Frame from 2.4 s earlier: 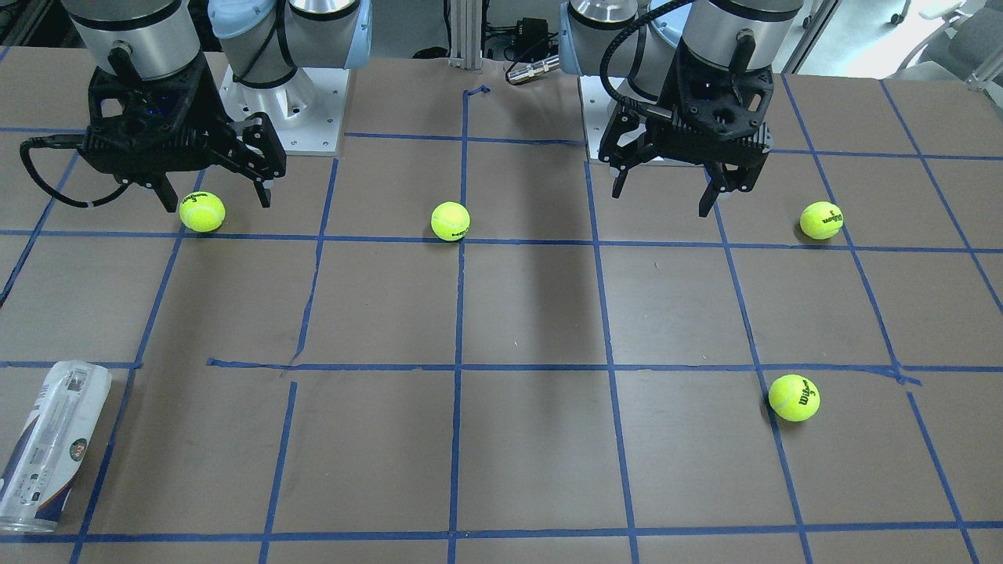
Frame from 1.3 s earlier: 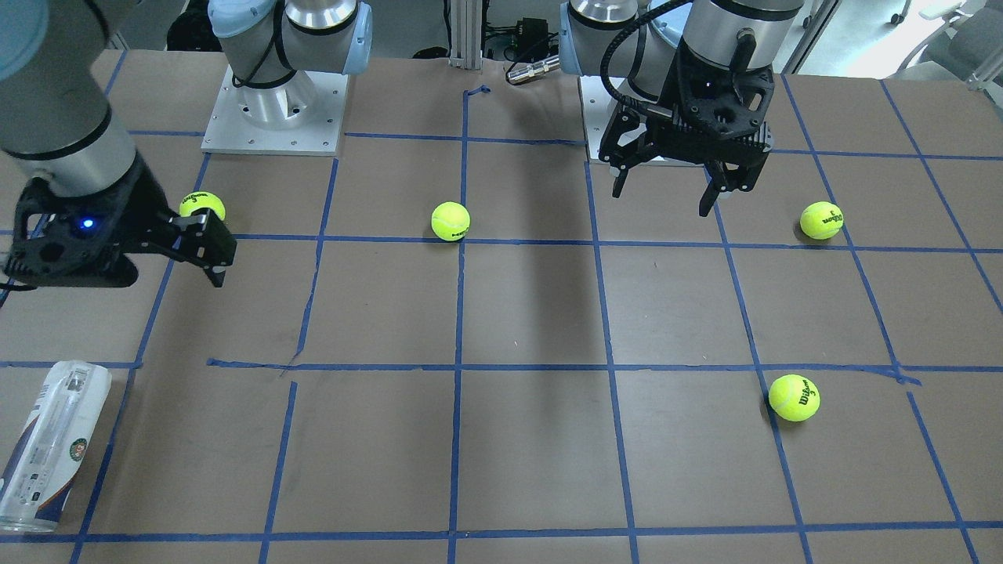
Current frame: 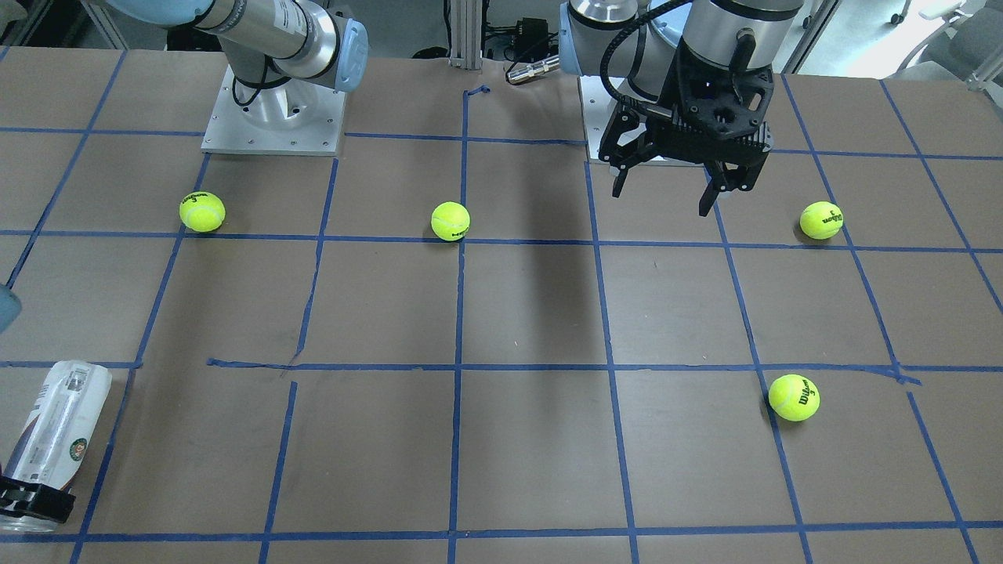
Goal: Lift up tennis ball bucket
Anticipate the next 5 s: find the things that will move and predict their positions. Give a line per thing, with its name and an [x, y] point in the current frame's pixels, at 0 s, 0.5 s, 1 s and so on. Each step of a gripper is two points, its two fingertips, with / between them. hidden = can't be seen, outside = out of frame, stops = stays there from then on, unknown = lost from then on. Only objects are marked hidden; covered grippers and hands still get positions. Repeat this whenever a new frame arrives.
clear tennis ball can: [53, 447] [46, 445] [39, 444] [32, 443] [30, 444] [29, 444] [29, 444] [32, 439] [36, 434] [132, 429] [235, 423]
robot's right gripper: [63, 513]/outside [69, 517]/outside [57, 512]/outside [60, 504]/outside [66, 497]/outside [69, 495]/outside [62, 496]/outside [66, 493]/[2, 515] [62, 492]/[3, 508] [118, 483]/[59, 508] [250, 442]/[199, 481]

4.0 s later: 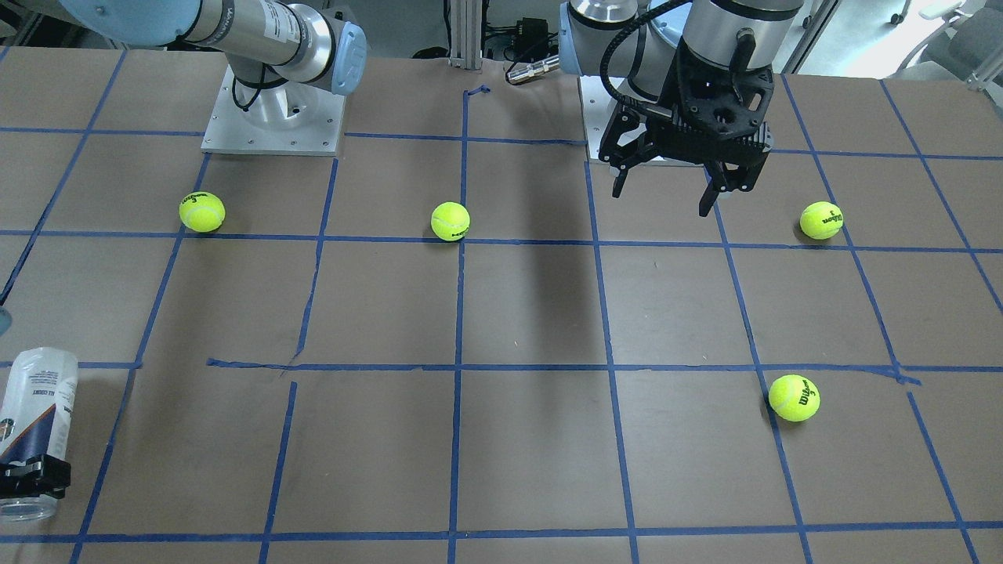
clear tennis ball can: [36, 434] [139, 428] [241, 423] [321, 404] [376, 371] [428, 348] [462, 349] [467, 349] [472, 348] [476, 347] [476, 336]
robot's left gripper: [697, 212]/[618, 195] [697, 212]/[618, 195] [697, 212]/[618, 195] [697, 212]/[618, 195] [697, 212]/[618, 195] [698, 212]/[619, 195] [699, 212]/[620, 196] [699, 212]/[620, 196] [700, 214]/[622, 197] [690, 232]/[618, 212] [659, 287]/[600, 263]
robot's right gripper: [63, 492]/[4, 508] [124, 481]/[65, 508] [259, 438]/[209, 478] [387, 389]/[359, 436] [455, 351]/[445, 395] [495, 334]/[494, 375] [524, 335]/[527, 374] [527, 329]/[530, 378] [517, 333]/[514, 385] [464, 330]/[447, 388] [363, 299]/[318, 359]

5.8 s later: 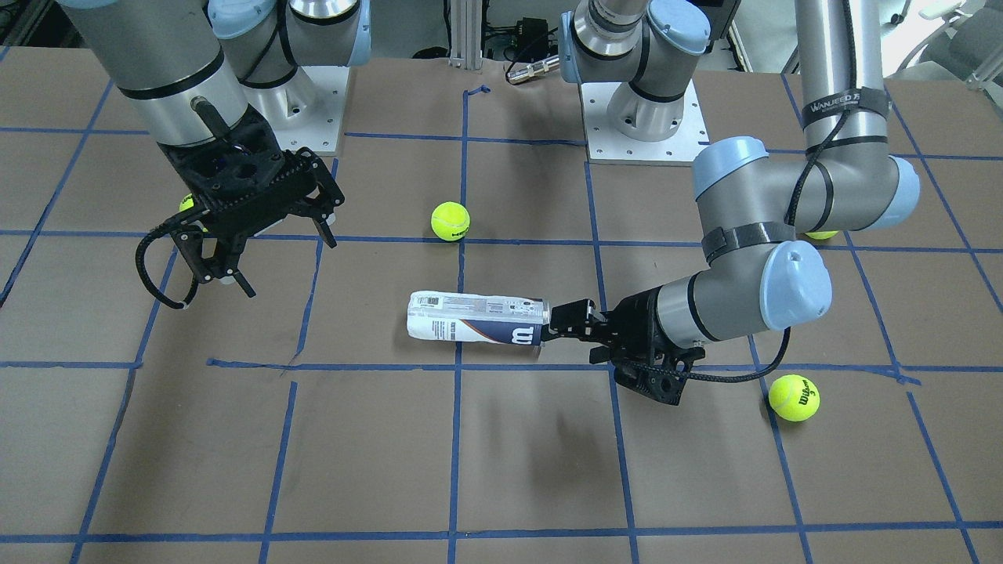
clear tennis ball can: [476, 318] [476, 318] [475, 324] [466, 326] [461, 330] [479, 345] [516, 366] [543, 394] [558, 423] [566, 442] [562, 441]
robot's left gripper: [588, 356]/[543, 335] [562, 340]/[523, 325] [545, 323]/[510, 306] [517, 322]/[492, 308] [500, 315]/[497, 313] [511, 325]/[508, 324] [523, 326]/[519, 325] [554, 347]/[550, 346] [552, 381]/[548, 379] [549, 394]/[545, 392] [543, 397]/[539, 395]
robot's right gripper: [328, 246]/[256, 290] [313, 219]/[233, 246] [290, 198]/[207, 208] [285, 191]/[203, 193] [299, 200]/[220, 203] stops

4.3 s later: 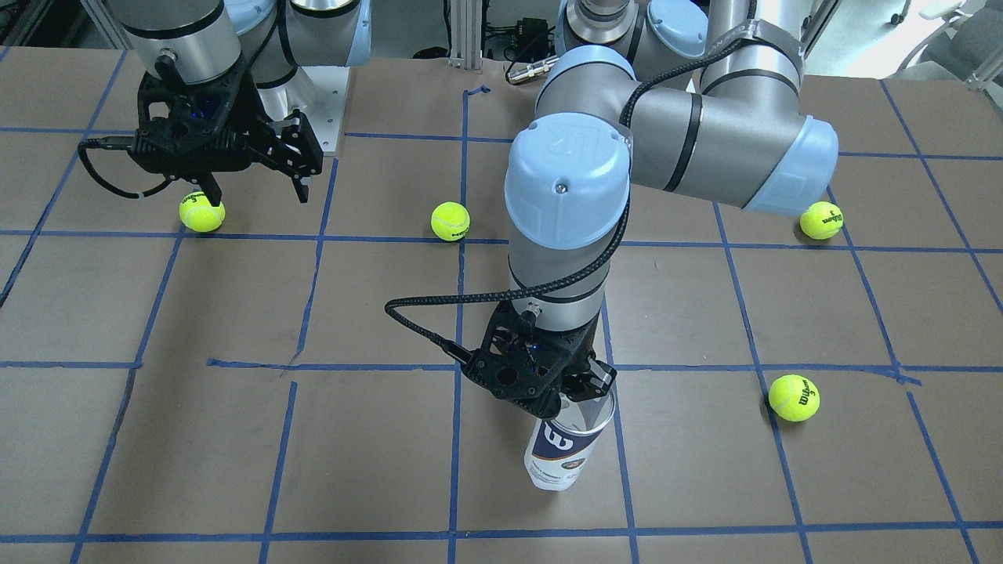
robot's left gripper: [549, 394]/[545, 393] [545, 395]/[541, 393] [541, 402]/[537, 399] [545, 412]/[530, 403] [574, 411]/[509, 377] [597, 358]/[518, 323] [616, 278]/[533, 255] [653, 230]/[568, 221] [715, 212]/[627, 210] [693, 172]/[612, 171] [703, 174]/[620, 173]

